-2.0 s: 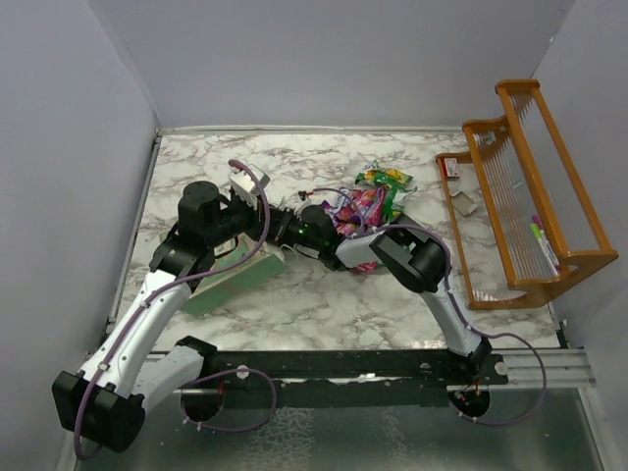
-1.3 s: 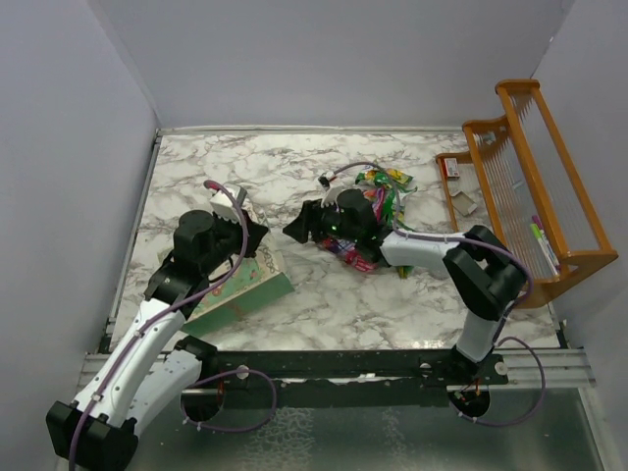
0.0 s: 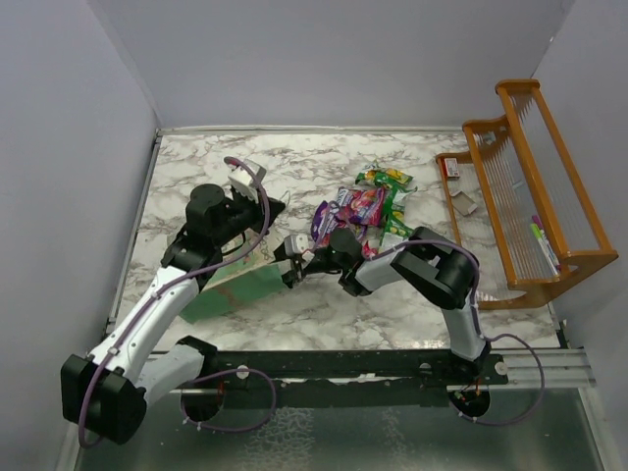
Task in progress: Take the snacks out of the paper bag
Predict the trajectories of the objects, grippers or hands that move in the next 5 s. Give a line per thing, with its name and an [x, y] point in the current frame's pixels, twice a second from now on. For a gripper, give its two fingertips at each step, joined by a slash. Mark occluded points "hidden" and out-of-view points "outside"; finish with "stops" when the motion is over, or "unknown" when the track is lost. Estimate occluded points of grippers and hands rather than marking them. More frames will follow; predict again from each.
green printed paper bag: [234, 273] [230, 255] [221, 250] [204, 242] [202, 240] [198, 237] [197, 237] [199, 236] [210, 236] [217, 234] [220, 234]
robot's left gripper: [285, 202]/[285, 202] [293, 206]/[293, 206] [254, 234]/[254, 234] [240, 233]/[240, 233] [237, 228]/[237, 228] [229, 228]/[229, 228] [234, 228]/[234, 228] [233, 229]/[233, 229] [243, 231]/[243, 231] [237, 230]/[237, 230] [243, 231]/[243, 231]
robot's right gripper: [259, 282]/[256, 266] [252, 272]/[257, 254] [265, 273]/[269, 251] [252, 270]/[251, 249] [247, 270]/[242, 253] [219, 250]/[211, 233] [208, 243]/[200, 226] [207, 227]/[206, 224] [246, 233]/[245, 231] [258, 252]/[257, 241] [260, 267]/[258, 252]

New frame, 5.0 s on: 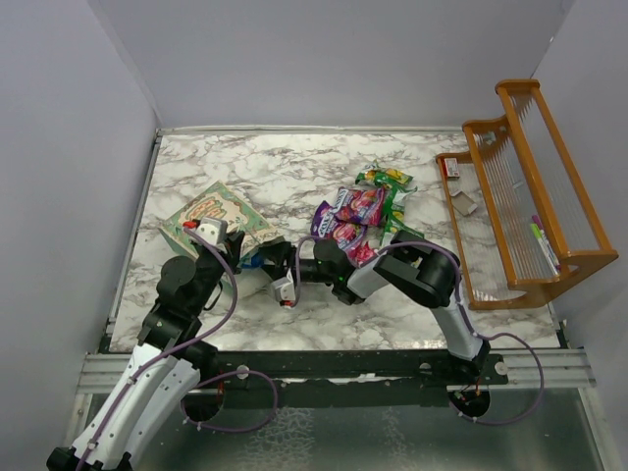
teal candy packet: hidden hidden hidden hidden hidden hidden [238, 235] [263, 239] [315, 232] [359, 204] [372, 206]
blue snack packet: [251, 260] [251, 260] [251, 260] [251, 260] hidden hidden hidden hidden [231, 236] stops
robot's left gripper: [243, 231]/[243, 231] [247, 230]/[247, 230] [248, 230]/[248, 230] [248, 230]/[248, 230] [247, 229]/[247, 229] [242, 225]/[242, 225] [228, 204]/[228, 204] [226, 197]/[226, 197] [227, 202]/[227, 202] stops
robot's right gripper: [260, 267]/[258, 252] [254, 266]/[250, 252] [261, 272]/[257, 258] [246, 263]/[246, 243] [237, 260]/[238, 241] [236, 251]/[236, 248] [227, 234]/[227, 232] [256, 253]/[256, 251] [325, 218]/[327, 215] [385, 196]/[388, 195] [372, 202]/[378, 201]

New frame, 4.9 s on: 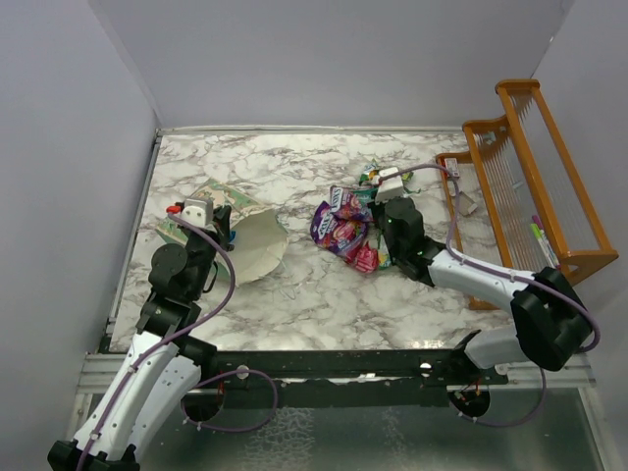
green printed paper bag: [224, 232] [226, 234] [227, 244] [226, 243] [221, 241] [206, 243] [199, 263] [202, 260] [204, 258] [214, 259] [225, 261]
teal candy packet: [374, 204] [357, 222] [365, 232] stops
robot's left gripper: [229, 204]/[229, 204] [243, 223]/[243, 223] [249, 238]/[249, 238] [250, 238]/[250, 238] [251, 238]/[251, 238] [251, 239]/[251, 239] [250, 236]/[250, 236] [246, 227]/[246, 227] [251, 217]/[251, 217] [276, 204]/[276, 204] [295, 209]/[295, 209]
robot's right gripper: [379, 197]/[383, 196] [330, 241]/[347, 217] [273, 285]/[266, 262] [239, 272]/[233, 254] [230, 261]/[224, 245] [218, 247]/[214, 238] [238, 244]/[238, 242] [272, 255]/[272, 252] [269, 273]/[275, 250] [265, 279]/[269, 258] [305, 245]/[318, 220]

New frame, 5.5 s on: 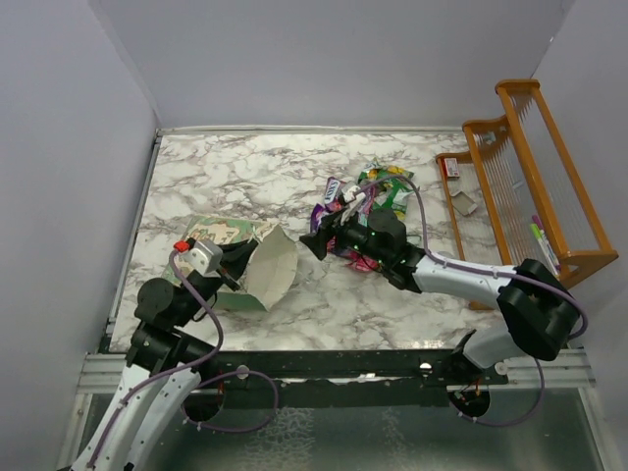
green printed paper bag: [237, 262] [239, 252] [241, 241] [244, 229] [245, 229] [247, 231] [247, 230] [246, 228] stops
robot's left gripper: [256, 240]/[256, 240] [258, 237]/[258, 237] [255, 237]/[255, 237] [267, 228]/[267, 228] [241, 227]/[241, 227] [244, 235]/[244, 235] [254, 233]/[254, 233] [261, 234]/[261, 234] [259, 233]/[259, 233] [252, 230]/[252, 230] [267, 232]/[267, 232]
robot's right gripper: [300, 237]/[320, 219] [288, 257]/[305, 243] [276, 253]/[287, 252] [292, 234]/[293, 234] [302, 256]/[307, 255] [306, 266]/[316, 251] [265, 281]/[264, 266] [255, 250]/[255, 237] [256, 237]/[256, 221] [263, 247]/[264, 230] [254, 235]/[255, 219]

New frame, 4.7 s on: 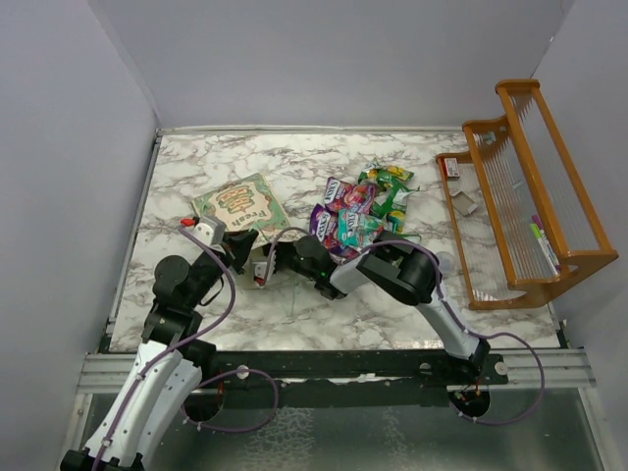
green printed paper bag: [244, 229] [233, 226] [228, 227] [238, 224] [254, 217] [247, 215] [223, 216] [236, 218] [248, 220] [258, 221] [258, 224]
robot's left gripper: [258, 230]/[258, 230] [268, 233]/[268, 233] [267, 234]/[267, 234] [248, 231]/[248, 231] [253, 231]/[253, 231] [260, 227]/[260, 227] [261, 229]/[261, 229] [251, 219]/[251, 219] [253, 206]/[253, 206] [256, 209]/[256, 209] [263, 217]/[263, 217]
robot's right gripper: [260, 241]/[261, 224] [248, 230]/[249, 213] [248, 215]/[248, 211] [270, 217]/[270, 216] [269, 227]/[270, 223] [259, 230]/[263, 215] [250, 217]/[255, 202] [271, 252]/[275, 233] [274, 265]/[282, 247] [288, 280]/[294, 260] [259, 244]/[256, 229]

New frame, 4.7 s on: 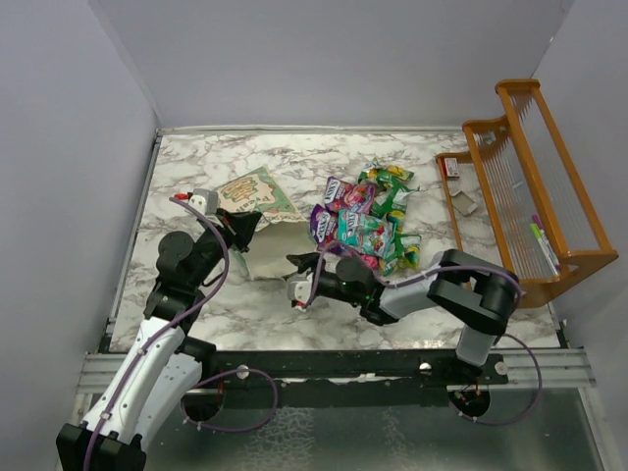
green printed paper bag: [261, 222] [257, 226] [246, 230] [235, 233] [234, 249] [234, 254] [235, 260] [223, 254] [202, 245] [205, 245] [218, 249]
robot's left gripper: [260, 212]/[260, 212] [264, 218]/[264, 218] [268, 222]/[268, 222] [272, 225]/[272, 225] [282, 207]/[282, 207] [287, 194]/[287, 194] [283, 219]/[283, 219] [256, 221]/[256, 221] [239, 219]/[239, 219] [244, 213]/[244, 213] [252, 218]/[252, 218]
robot's right gripper: [285, 275]/[287, 256] [261, 240]/[257, 226] [260, 237]/[254, 222] [249, 240]/[243, 223] [226, 228]/[225, 211] [227, 235]/[225, 222] [216, 239]/[214, 234] [233, 232]/[233, 231] [263, 237]/[267, 219] [259, 245]/[277, 231] [269, 233]/[283, 211]

